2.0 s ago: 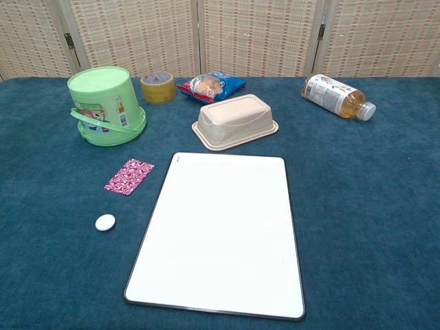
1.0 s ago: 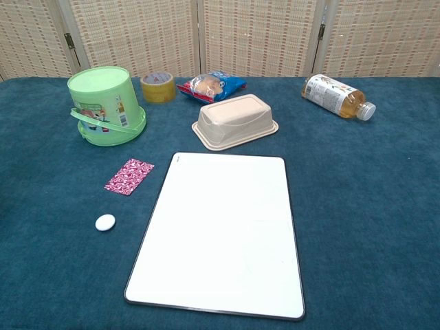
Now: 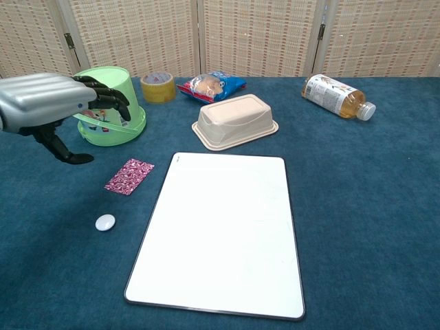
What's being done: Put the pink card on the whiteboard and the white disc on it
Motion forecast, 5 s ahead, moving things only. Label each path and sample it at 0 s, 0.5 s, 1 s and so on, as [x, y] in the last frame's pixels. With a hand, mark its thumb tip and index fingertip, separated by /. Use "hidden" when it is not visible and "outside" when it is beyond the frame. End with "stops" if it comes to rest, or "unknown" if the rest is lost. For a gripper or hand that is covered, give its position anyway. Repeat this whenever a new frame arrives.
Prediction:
pink patterned card: [129, 177] [129, 177] [129, 177] [129, 177] [129, 177] [130, 177] [130, 177] [130, 176] [130, 173] [147, 167] [189, 183]
silver and black robot hand: [92, 158]/[128, 119] [107, 177]/[140, 142] [110, 182]/[144, 147] [112, 185]/[145, 151] [113, 188]/[146, 154] [114, 190]/[146, 160] [115, 192]/[146, 161] [115, 192]/[147, 162] [117, 189]/[148, 162] [133, 184]/[166, 154] [171, 200]/[209, 169]

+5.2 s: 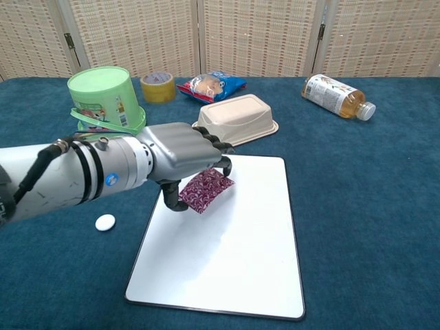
pink patterned card: [206, 190] [210, 202] stops
white disc: [105, 222] [105, 222] [105, 222] [105, 222] [105, 222] [105, 222] [105, 222] [112, 214] [155, 183] [205, 186] [219, 190]
silver and black robot hand: [186, 206]/[226, 175] [182, 201]/[225, 164] [123, 198]/[156, 168] [96, 220]/[126, 194] [95, 228]/[118, 209] [96, 230]/[115, 214] [96, 230]/[114, 216] [104, 221]/[121, 206] [147, 191]/[163, 176] [197, 194]/[213, 178] [211, 197]/[225, 182]

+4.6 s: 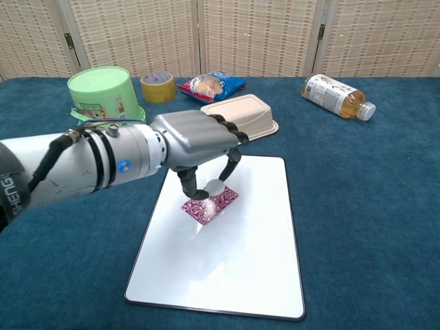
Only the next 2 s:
white disc: [214, 187] [220, 190] [218, 199] stops
silver and black robot hand: [207, 195]/[222, 179] [212, 198]/[226, 183] [207, 190]/[235, 165] [107, 122]/[129, 90] outside

